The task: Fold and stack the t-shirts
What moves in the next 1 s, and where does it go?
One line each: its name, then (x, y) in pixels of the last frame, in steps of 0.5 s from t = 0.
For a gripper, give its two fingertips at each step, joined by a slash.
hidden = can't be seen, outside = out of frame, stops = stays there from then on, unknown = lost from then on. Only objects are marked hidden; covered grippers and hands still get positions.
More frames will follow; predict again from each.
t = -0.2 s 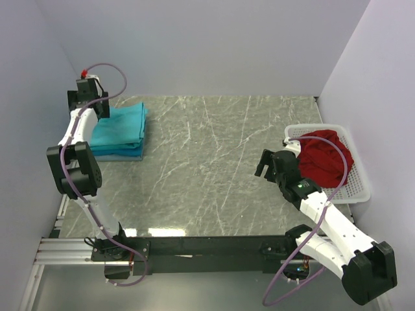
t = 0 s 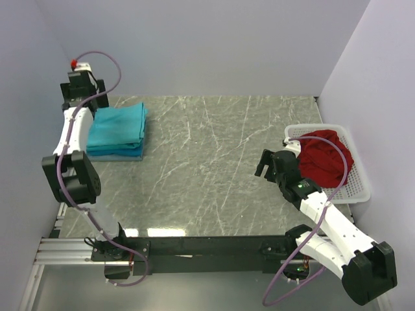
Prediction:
robot's left gripper: (76, 105)/(100, 102) (115, 98)/(137, 92) (139, 151)/(158, 145)
robot's right gripper: (259, 166)/(278, 171) (258, 164)/(279, 169) (258, 158)/(278, 163)

